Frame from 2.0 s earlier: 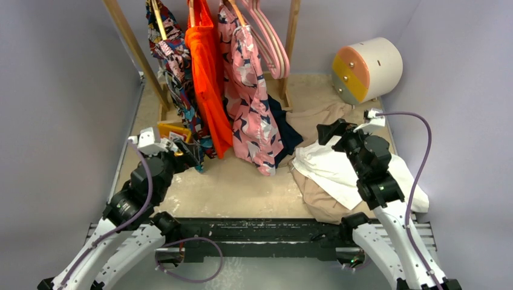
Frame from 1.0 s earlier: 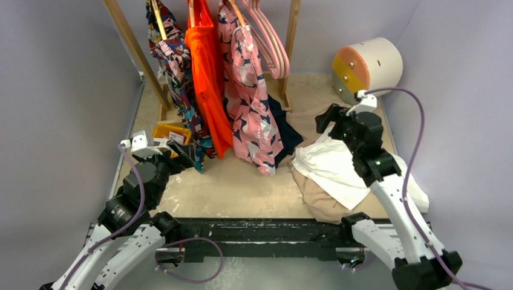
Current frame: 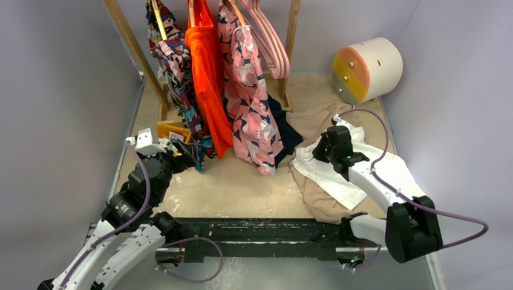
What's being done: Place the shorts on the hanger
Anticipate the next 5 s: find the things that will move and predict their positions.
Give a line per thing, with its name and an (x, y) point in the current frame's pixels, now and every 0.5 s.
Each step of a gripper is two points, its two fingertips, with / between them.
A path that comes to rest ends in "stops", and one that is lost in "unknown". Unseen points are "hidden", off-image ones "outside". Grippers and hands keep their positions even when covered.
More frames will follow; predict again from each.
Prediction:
white shorts: (358, 172) (335, 151) (309, 163) stops
robot's right gripper: (314, 152)/(315, 152) (347, 83)/(347, 83) (328, 144)/(336, 148) (311, 141)/(325, 144) (289, 154)/(306, 151) (299, 166)/(317, 163) (303, 168)/(317, 166) (302, 173)/(319, 169) (303, 175)/(319, 170) (303, 177)/(312, 174) (308, 175)/(308, 175)

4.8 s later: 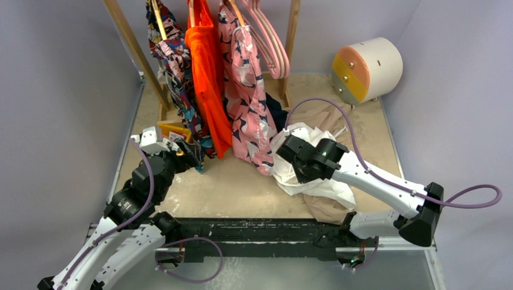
white shorts: (309, 163) (309, 162) (318, 172) (308, 194) (300, 194) (295, 188) (295, 187) (266, 166) (248, 167) (256, 192) (264, 208)
robot's left gripper: (176, 149)/(198, 144) (171, 145)/(194, 140) (176, 120)/(199, 120) (237, 139)/(248, 150) (235, 154)/(240, 168) (239, 169)/(247, 178) (259, 197)/(267, 205) (235, 144)/(235, 144) (197, 131)/(197, 131) (268, 170)/(268, 170) (260, 184)/(267, 198)
robot's right gripper: (307, 176)/(307, 176) (301, 146)/(301, 146) (325, 148)/(325, 148) (308, 168)/(308, 168) (291, 151)/(291, 151) (285, 144)/(285, 144) (289, 145)/(289, 145) (306, 121)/(306, 121) (309, 110)/(309, 110) (273, 134)/(273, 134) (281, 163)/(281, 163)

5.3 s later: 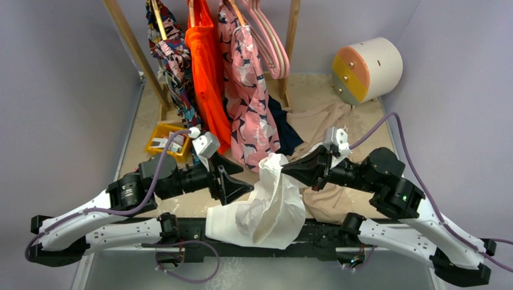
white shorts: (264, 210) (263, 211) (263, 211) (261, 211) (259, 208) (248, 191) (237, 184) (238, 184) (240, 184) (246, 169) (263, 144)
robot's left gripper: (246, 169)/(255, 185) (265, 159)/(276, 175) (265, 160)/(277, 176) (265, 162)/(270, 168) (261, 160)/(261, 160) (224, 134)/(224, 134) (223, 129)/(223, 129) (227, 129)/(227, 129) (227, 128)/(227, 128) (221, 127)/(221, 127) (204, 128)/(204, 128)
robot's right gripper: (280, 168)/(280, 168) (276, 169)/(276, 169) (272, 164)/(272, 164) (269, 161)/(269, 161) (266, 162)/(268, 157) (269, 175)/(275, 161) (245, 195)/(250, 184) (233, 182)/(241, 173) (234, 174)/(239, 171) (268, 141)/(268, 141) (283, 121)/(283, 121)

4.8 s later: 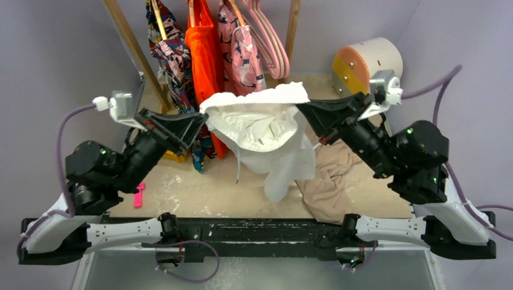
white shorts: (264, 135) (262, 158) (259, 166) (258, 168) (259, 169) (258, 165) (260, 169) (261, 178) stops
robot's left gripper: (207, 112)/(207, 112) (225, 157)/(225, 157) (210, 158)/(210, 158) (208, 159)/(208, 159) (208, 159)/(208, 159) (202, 157)/(203, 157) (204, 167)/(215, 163) (215, 169)/(231, 169) (248, 192)/(263, 198) (255, 191)/(275, 197) (254, 192)/(276, 198)
robot's right gripper: (295, 102)/(295, 102) (265, 154)/(265, 154) (270, 147)/(270, 147) (261, 160)/(272, 158) (258, 175)/(266, 173) (269, 142)/(269, 142) (278, 152)/(278, 152) (275, 153)/(275, 153) (274, 150)/(274, 150) (273, 156)/(273, 156) (268, 159)/(268, 159)

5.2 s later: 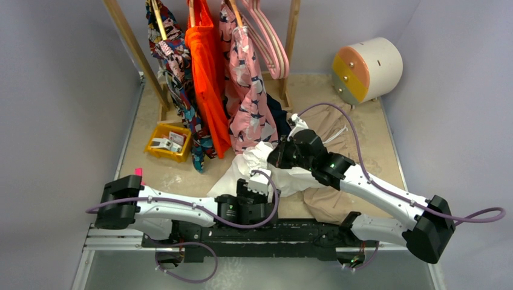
white shorts: (260, 179) (260, 179) (260, 179) (260, 180) (260, 180) (260, 180) (260, 180) (260, 171) (253, 148) (239, 148) (248, 182)
robot's left gripper: (254, 193)/(275, 200) (252, 195)/(271, 200) (241, 189)/(249, 190) (235, 189)/(245, 190) (245, 191)/(263, 196) (249, 196)/(269, 204) (249, 195)/(256, 197) (232, 172)/(232, 172) (176, 122)/(176, 122) (196, 99)/(196, 99) (211, 160)/(211, 160)
robot's right gripper: (267, 159)/(267, 159) (266, 161)/(266, 161) (271, 160)/(271, 160) (274, 162)/(274, 162) (274, 163)/(274, 163) (274, 163)/(274, 163) (274, 163)/(274, 163) (285, 159)/(285, 159) (293, 125)/(293, 125) (297, 108)/(297, 108) (286, 169)/(286, 169)

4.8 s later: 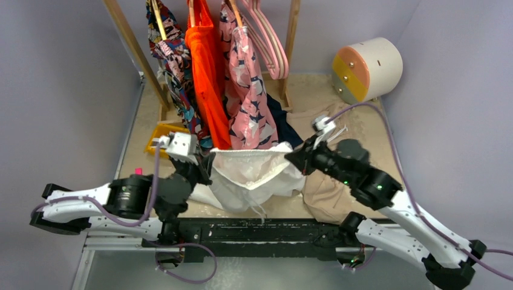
white shorts: (248, 179) (248, 185) (245, 190) (244, 190) (244, 190) (244, 189) (246, 155) (249, 134) (248, 120) (267, 160) (269, 153)
robot's left gripper: (214, 151)/(214, 151) (214, 161)/(214, 161) (233, 171)/(233, 171) (225, 166)/(225, 166) (219, 165)/(219, 165) (219, 165)/(219, 165) (194, 126)/(194, 126) (196, 89)/(196, 89) (171, 76)/(171, 76) (211, 113)/(211, 113) (223, 139)/(223, 139)
robot's right gripper: (287, 155)/(287, 155) (282, 165)/(282, 165) (277, 169)/(279, 169) (276, 174)/(281, 173) (272, 172)/(281, 169) (273, 167)/(275, 166) (302, 109)/(302, 109) (304, 76)/(304, 76) (325, 76)/(325, 76) (308, 110)/(308, 110) (293, 132)/(293, 132)

